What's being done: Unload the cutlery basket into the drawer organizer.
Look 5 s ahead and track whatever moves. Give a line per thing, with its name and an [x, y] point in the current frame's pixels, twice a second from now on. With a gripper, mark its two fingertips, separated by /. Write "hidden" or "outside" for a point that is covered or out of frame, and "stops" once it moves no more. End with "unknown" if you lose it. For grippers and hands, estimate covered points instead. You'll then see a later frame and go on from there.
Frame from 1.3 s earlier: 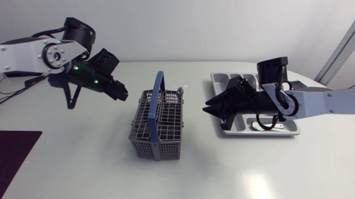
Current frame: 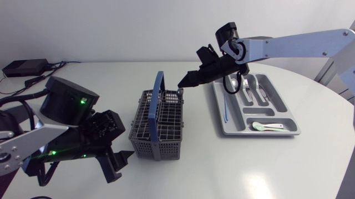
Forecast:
gray cutlery basket with blue handle: [158, 122] [158, 122] [160, 121] [162, 121] [164, 119] stops
small metal spoon: [179, 98] [179, 98] [182, 94] [187, 86] [201, 69] [241, 83] [271, 111] [277, 120] [268, 125] [265, 127] [265, 127]
robot's left gripper: [123, 135]/[133, 158] [125, 135]/[135, 158] [129, 137]/[139, 159] [131, 139]/[140, 162] [133, 140]/[141, 163] [134, 139]/[143, 161] [134, 139]/[143, 161] [135, 139]/[143, 162] [135, 140]/[144, 162] [135, 140]/[144, 162] [132, 138]/[141, 159]
robot's right gripper: [177, 87]/[184, 86] [174, 95]/[177, 94] [179, 94]/[180, 94] [187, 81]/[188, 81] [197, 60]/[197, 60] [241, 84]/[242, 84] [270, 107]/[271, 107] [278, 118]/[278, 117] [256, 130]/[262, 128] [248, 106]/[262, 99] [205, 88]/[207, 87]

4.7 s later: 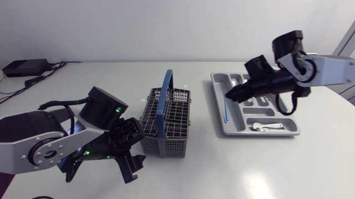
gray cutlery basket with blue handle: [165, 119] [165, 119] [165, 117] [164, 115] [166, 114] stops
robot's left gripper: [135, 140]/[144, 162] [131, 136]/[140, 158] [126, 130]/[137, 147] [116, 111]/[128, 124] [118, 98]/[130, 110] [121, 104]/[133, 117] [120, 107]/[133, 121] [107, 93]/[123, 107] [82, 86]/[107, 97] [52, 82]/[83, 89] [43, 101]/[76, 106]
robot's right gripper: [225, 97]/[233, 94] [193, 87]/[195, 87] [186, 96]/[186, 96] [196, 113]/[196, 113] [200, 121]/[200, 120] [200, 112]/[200, 112] [194, 108]/[194, 108] [202, 102]/[205, 100] [232, 93]/[252, 82] [273, 94]/[306, 84] [286, 105]/[322, 99]

